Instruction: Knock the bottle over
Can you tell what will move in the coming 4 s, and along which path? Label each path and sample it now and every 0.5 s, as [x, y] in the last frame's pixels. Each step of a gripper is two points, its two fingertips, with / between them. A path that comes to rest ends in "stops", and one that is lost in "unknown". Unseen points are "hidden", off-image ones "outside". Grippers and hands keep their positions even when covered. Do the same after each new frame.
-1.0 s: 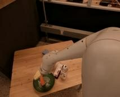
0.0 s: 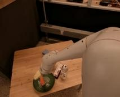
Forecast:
small white patterned bottle: [64, 73] [64, 73] [64, 73] [64, 73] [64, 73] [64, 73] [63, 72] [62, 72] [61, 72]
robot's right gripper: [35, 78]/[48, 72] [35, 78]/[48, 72] [35, 78]/[48, 72] [37, 73]/[47, 69] [49, 73]/[51, 73] [62, 76]/[63, 76] [68, 73]/[69, 73] [67, 71]/[67, 71] [59, 64]/[60, 64]

